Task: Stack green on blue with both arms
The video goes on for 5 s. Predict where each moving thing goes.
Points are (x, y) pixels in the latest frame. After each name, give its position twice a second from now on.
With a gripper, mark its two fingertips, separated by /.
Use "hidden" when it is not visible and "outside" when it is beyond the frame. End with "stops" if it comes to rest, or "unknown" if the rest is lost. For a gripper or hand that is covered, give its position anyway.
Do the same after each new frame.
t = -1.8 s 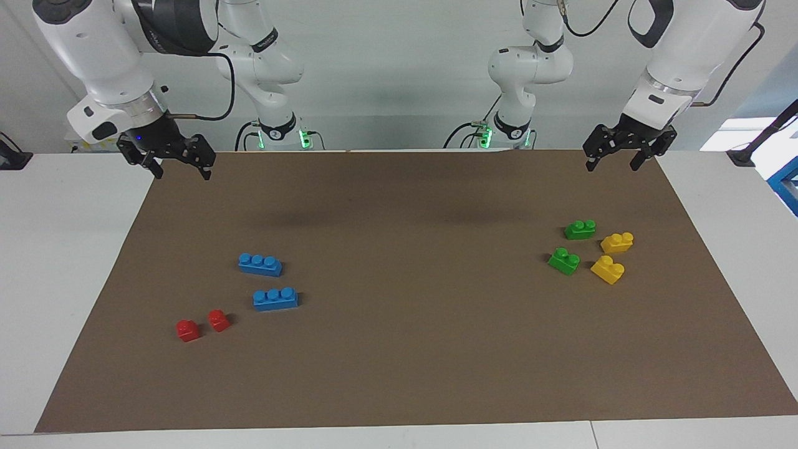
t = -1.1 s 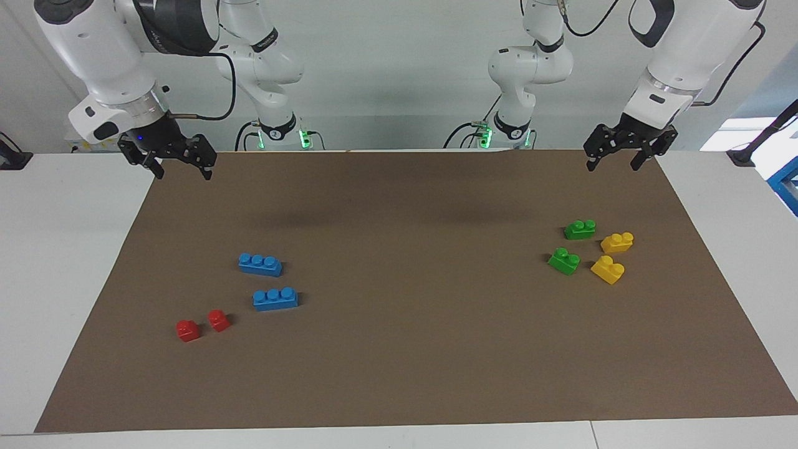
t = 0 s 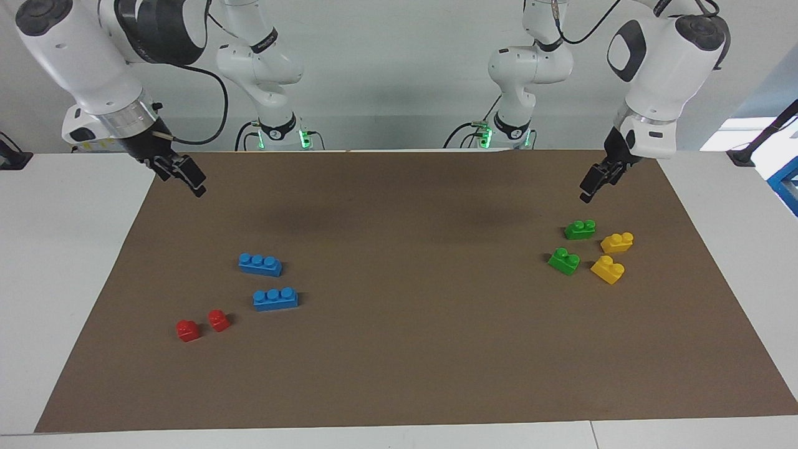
green brick: (564, 261) (564, 261) (564, 261) (564, 261) (564, 261) (564, 261) (563, 262) (562, 262) (558, 247) (539, 224) (521, 208)
robot's left gripper: (588, 200)/(611, 183) (585, 227)/(599, 205) (576, 251)/(586, 227) (578, 263)/(585, 237) (573, 278)/(579, 252) (571, 281)/(578, 255) (569, 276)/(572, 265) (570, 276)/(573, 267) (575, 263)/(577, 252) (547, 239)/(548, 228) (535, 218)/(533, 207)
robot's right gripper: (168, 178)/(200, 193) (196, 176)/(200, 204) (207, 198)/(201, 229) (223, 226)/(215, 258) (239, 253)/(232, 287) (249, 275)/(243, 308) (258, 282)/(256, 314) (268, 282)/(268, 312) (269, 284)/(270, 313) (267, 287)/(266, 315) (270, 296)/(270, 309)

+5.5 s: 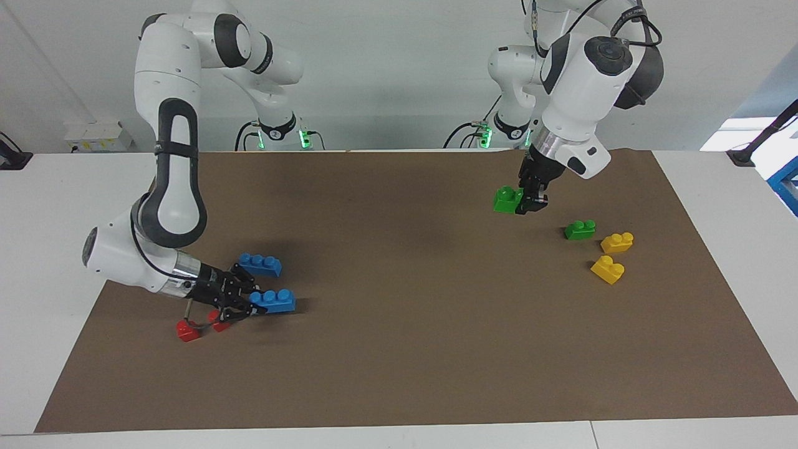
green brick: (509, 201) (507, 201) (500, 199) (486, 205) (466, 218) (449, 230) (439, 242) (435, 250) (433, 255) (431, 261) (431, 262)
long blue brick: (272, 302) (332, 285) (413, 268) (433, 266) (431, 267) stops
robot's left gripper: (522, 213)/(520, 201) (521, 213)/(519, 201) (511, 211)/(509, 199) (505, 215)/(502, 204) (479, 231)/(477, 220) (457, 241)/(456, 231) (453, 253)/(451, 242) (449, 260)/(447, 249) (446, 266)/(444, 255) stops
robot's right gripper: (267, 298)/(266, 311) (327, 280)/(326, 294) (414, 263)/(415, 276) (426, 263)/(427, 274) (422, 265)/(424, 276) stops

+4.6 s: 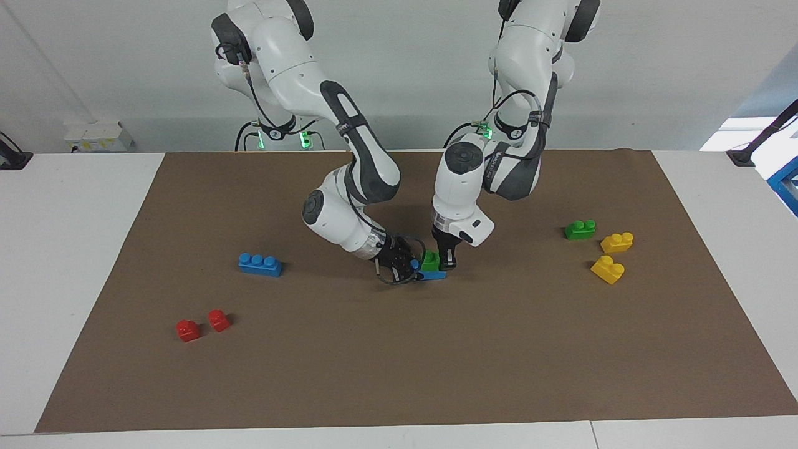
robot's left gripper: (444, 271)/(442, 261) (443, 273)/(441, 259) (446, 277)/(443, 248) (471, 260)/(467, 231) (522, 252)/(522, 222) (581, 239)/(595, 214) (593, 215)/(624, 202) (592, 195)/(628, 185) stops
robot's right gripper: (420, 267)/(421, 278) (420, 267)/(421, 278) (418, 259)/(422, 287) (408, 262)/(411, 292) (369, 261)/(369, 293) (310, 247)/(310, 279) (262, 233)/(267, 263) (217, 224)/(235, 245) (186, 216)/(218, 227) (167, 211)/(208, 215) (164, 207)/(206, 211)

